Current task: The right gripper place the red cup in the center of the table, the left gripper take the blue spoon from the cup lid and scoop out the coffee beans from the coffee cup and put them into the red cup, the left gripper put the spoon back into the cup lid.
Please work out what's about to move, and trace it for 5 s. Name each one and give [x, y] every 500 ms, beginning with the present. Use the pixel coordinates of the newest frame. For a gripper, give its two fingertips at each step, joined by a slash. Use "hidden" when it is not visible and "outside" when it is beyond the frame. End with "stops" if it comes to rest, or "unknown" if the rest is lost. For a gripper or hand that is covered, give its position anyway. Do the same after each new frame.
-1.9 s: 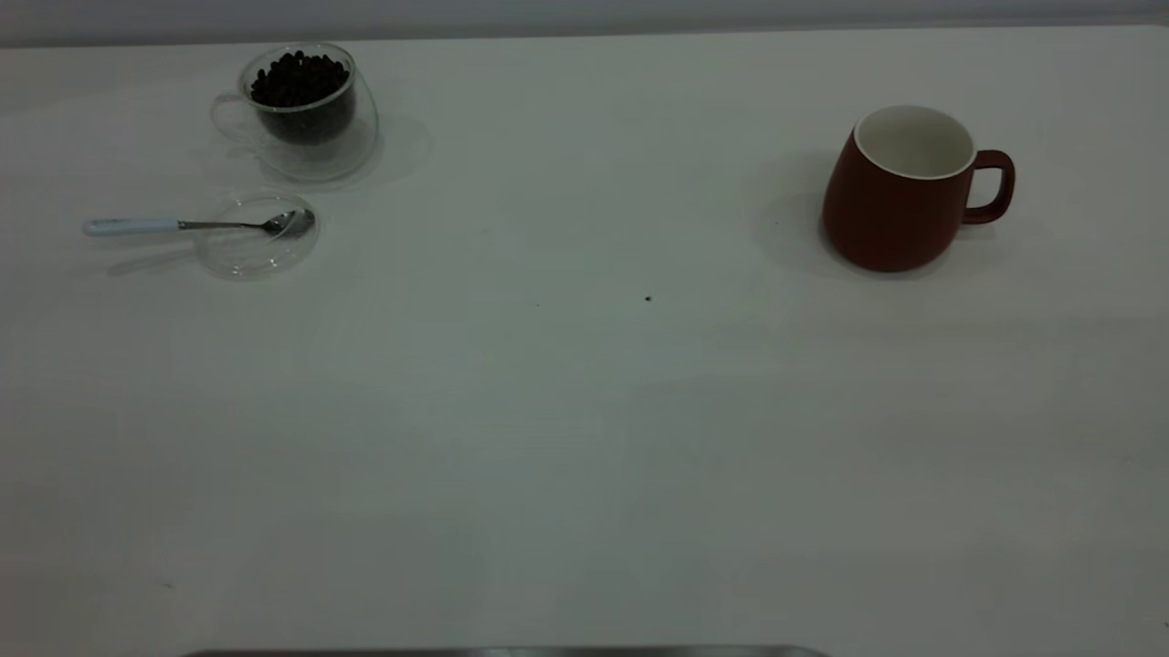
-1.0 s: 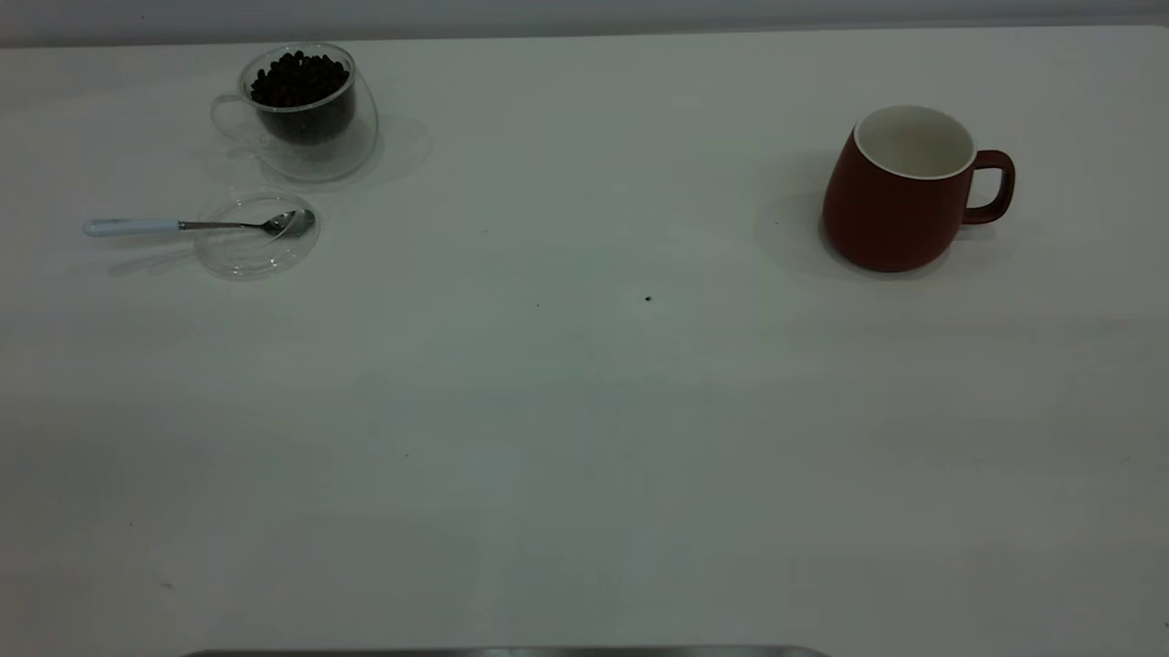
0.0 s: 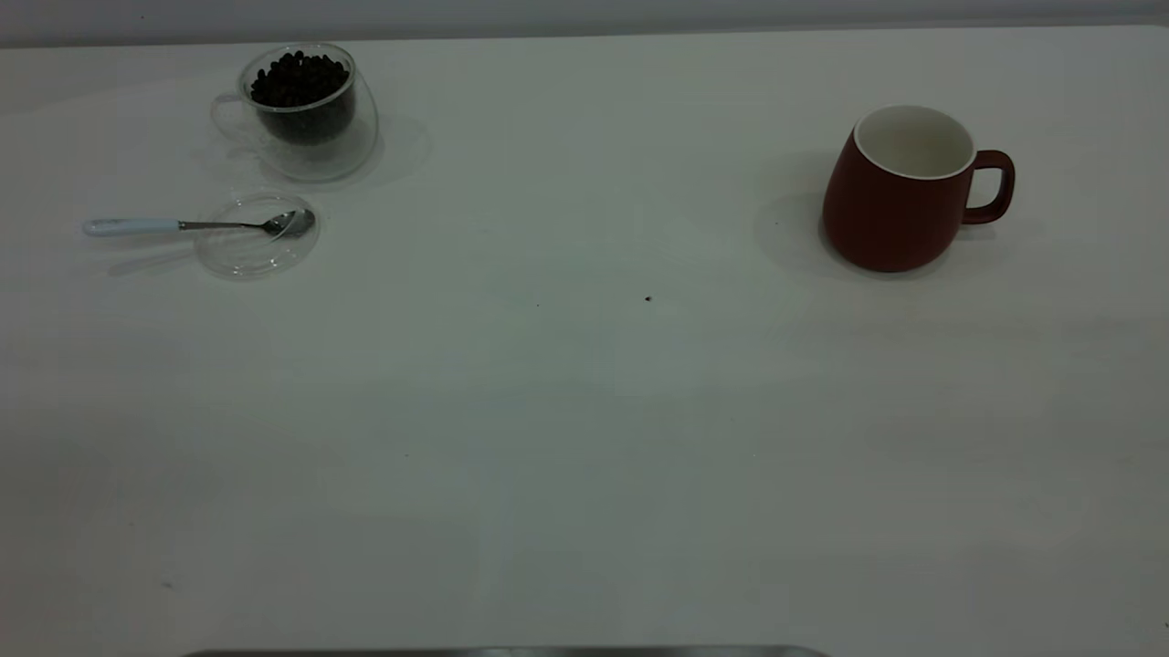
red cup: [906, 188] [906, 188] [906, 188] [906, 188] [906, 188] [905, 187] [903, 187] [894, 185] [814, 191] [715, 202] [669, 207]
robot's right gripper: outside outside outside outside [1060, 181]/[1096, 148] [1007, 138]/[1028, 99] [976, 194]/[990, 148] [943, 195]/[956, 149] [860, 204]/[869, 155] [738, 217]/[748, 165] [759, 108]/[779, 53]

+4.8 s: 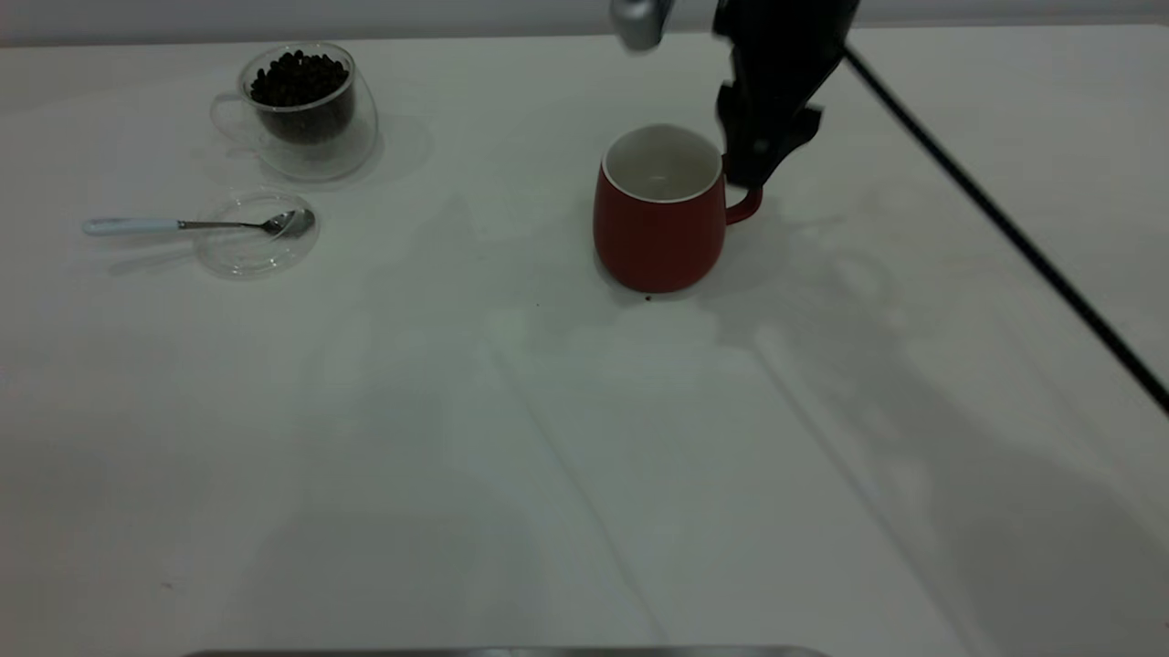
robot's right gripper: [711, 171]/[727, 117] outside outside outside outside outside outside stops

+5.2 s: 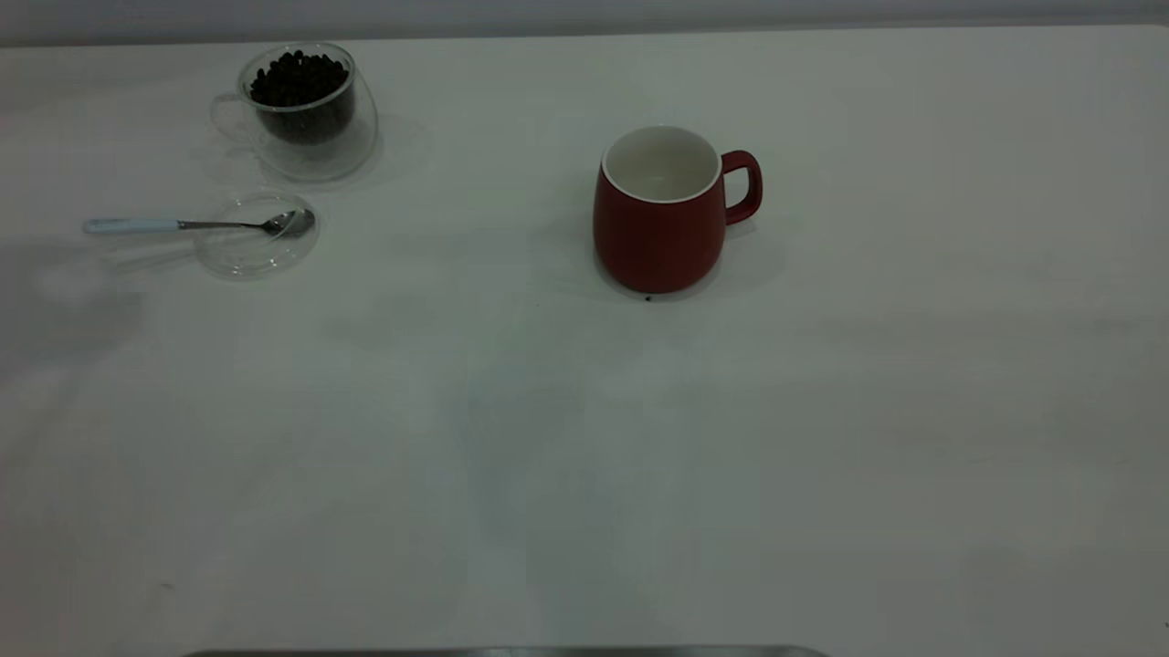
blue-handled spoon: [199, 224] [199, 224] [199, 224] [199, 224] [199, 224] [199, 224] [202, 222] [206, 219] [209, 216] [194, 192] [175, 165]
clear glass cup lid: [258, 234] [258, 234] [258, 234] [258, 234] [258, 234] [258, 234] [260, 233] [262, 232] [265, 232] [276, 232] [290, 232]
robot's left gripper: outside outside outside outside/[4, 177] [27, 228]/[53, 177] [76, 260]/[95, 208] [96, 253]/[107, 203] [99, 241]/[104, 216] [103, 229]/[105, 213] [102, 216]/[103, 204] [61, 175]/[60, 161]

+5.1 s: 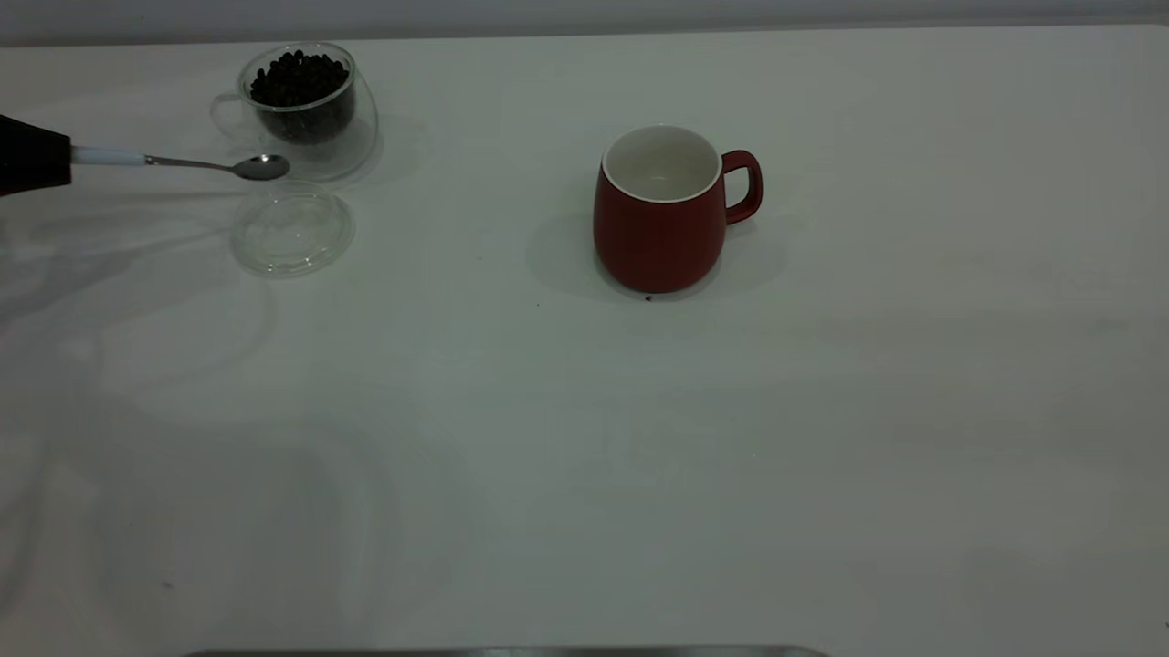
blue-handled spoon: [172, 161] [133, 120] hidden hidden [210, 51] [219, 64] [227, 78] [213, 72] [195, 63] [198, 53] [254, 38]
robot's left gripper: [56, 170]/[55, 157] outside outside [88, 40]/[90, 28] [119, 43]/[123, 33] [127, 74]/[132, 65] [128, 77]/[133, 65] [121, 76]/[125, 63] [65, 66]/[66, 51] [65, 51]/[65, 35] [144, 40]/[145, 25]

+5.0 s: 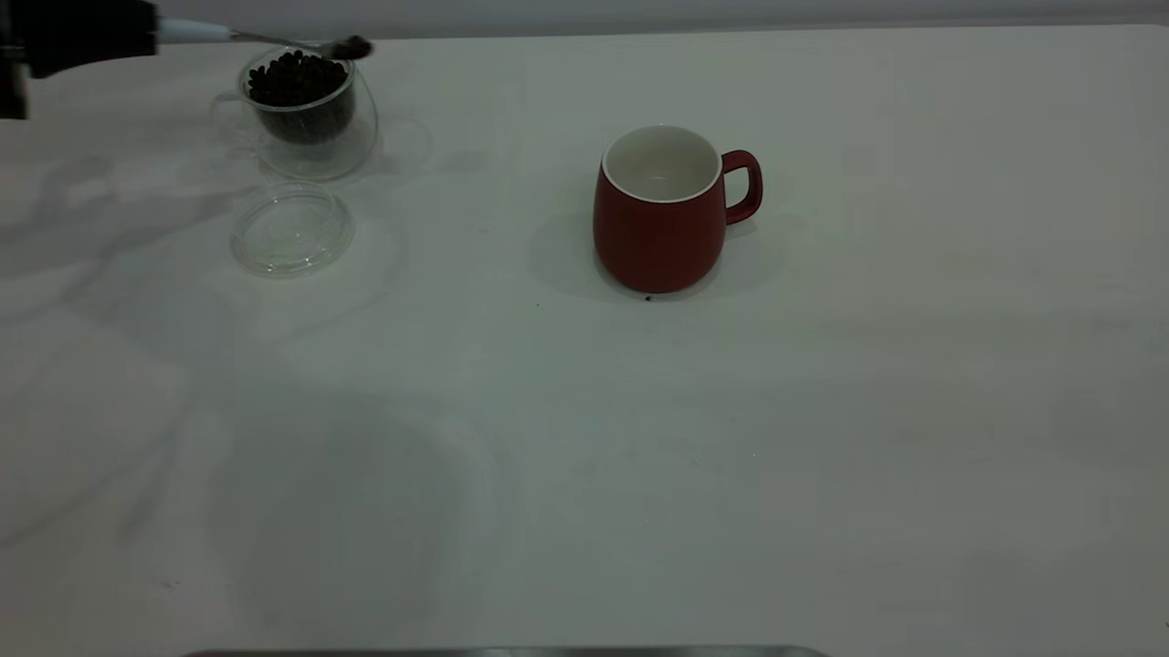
blue-handled spoon: [254, 38] [385, 49] [488, 52] [549, 74] [568, 101] [556, 103] [520, 76] [485, 49] [337, 86] [192, 137] [186, 197]
robot's left gripper: [144, 40]/[145, 25] [270, 46]/[272, 30] [382, 43]/[384, 27] [435, 58]/[438, 43] [471, 86]/[475, 75] [469, 90]/[473, 83] [472, 84]/[475, 80] [400, 45]/[402, 33] [223, 41]/[225, 27] [62, 123]/[65, 110] [82, 170]/[86, 158]

